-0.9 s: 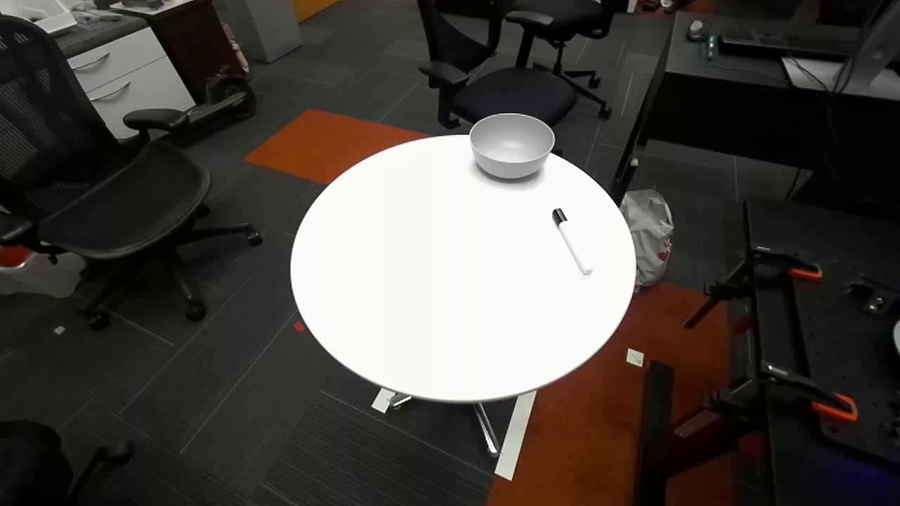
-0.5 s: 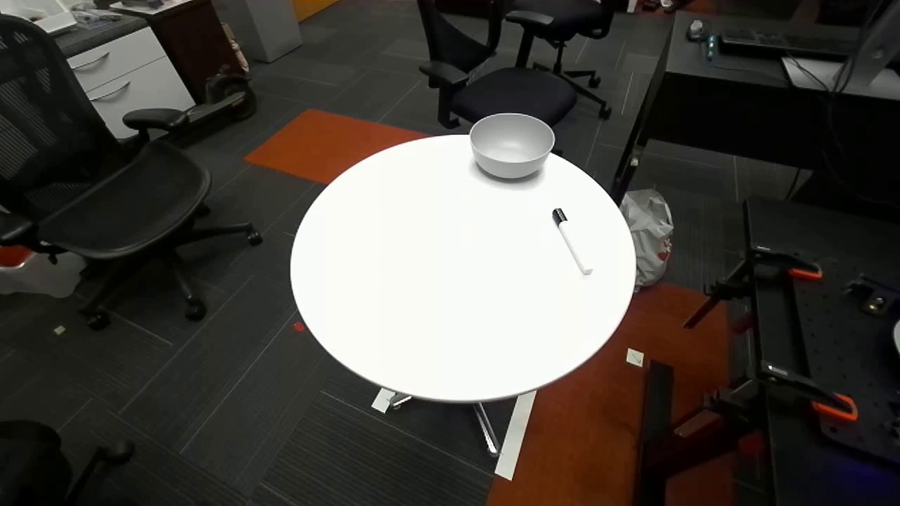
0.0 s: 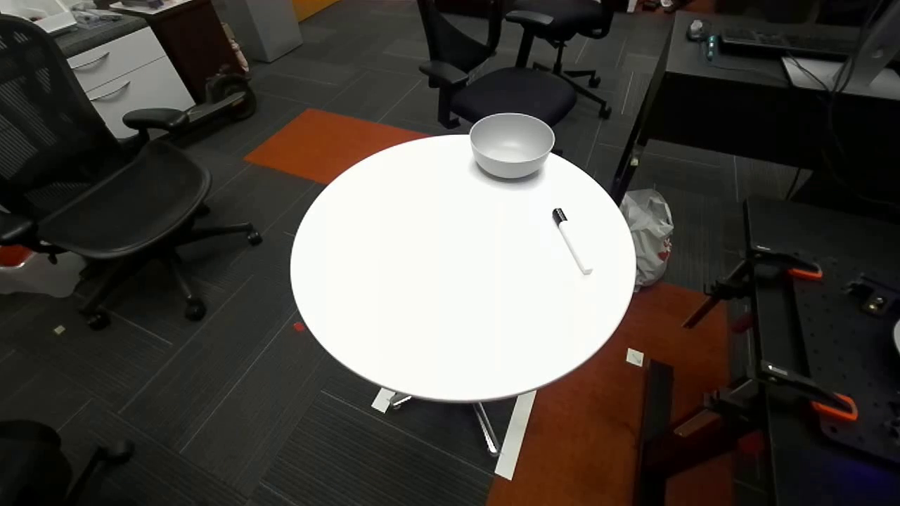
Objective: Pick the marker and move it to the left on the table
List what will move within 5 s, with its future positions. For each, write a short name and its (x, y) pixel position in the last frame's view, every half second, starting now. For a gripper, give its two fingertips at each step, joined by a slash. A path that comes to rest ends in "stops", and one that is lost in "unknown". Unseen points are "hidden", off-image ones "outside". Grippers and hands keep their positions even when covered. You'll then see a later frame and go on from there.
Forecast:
white marker with black cap: (572, 242) (572, 242) (572, 242) (572, 242) (572, 242) (572, 242) (572, 242) (572, 242) (572, 242) (569, 242) (551, 242)
gripper: (721, 12)/(772, 19) (631, 105)/(607, 122) (629, 171)/(580, 187) (631, 202)/(572, 207) (631, 199)/(570, 203) (618, 189)/(557, 189) (613, 204)/(556, 206) (606, 214)/(551, 214) (595, 222)/(544, 222) (576, 229)/(549, 228) (563, 228)/(551, 227)

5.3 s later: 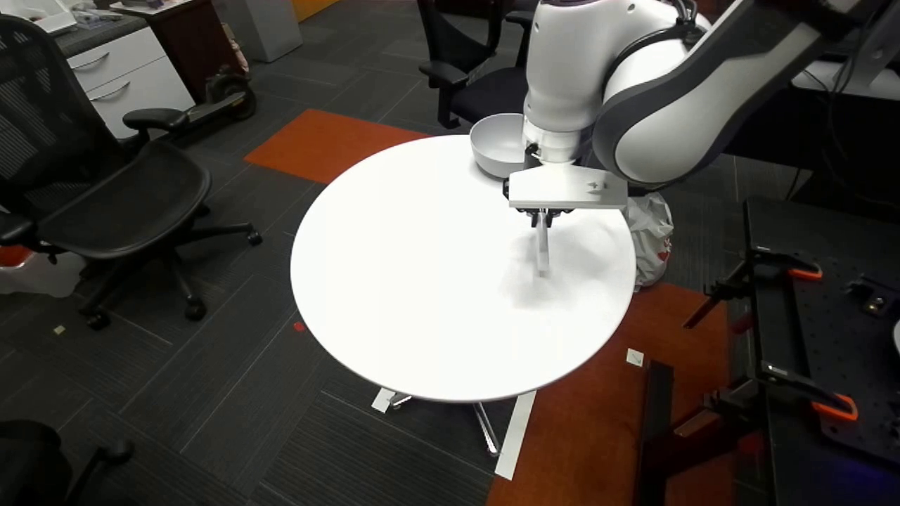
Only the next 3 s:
white marker with black cap: (541, 242) (479, 210) (426, 231) (398, 268) (398, 266) (404, 272) (409, 273)
gripper: (547, 222)/(535, 222) (485, 187)/(473, 188) (420, 208)/(407, 211) (387, 243)/(375, 250) (385, 249)/(376, 258) (392, 247)/(379, 262) (403, 219)/(369, 254)

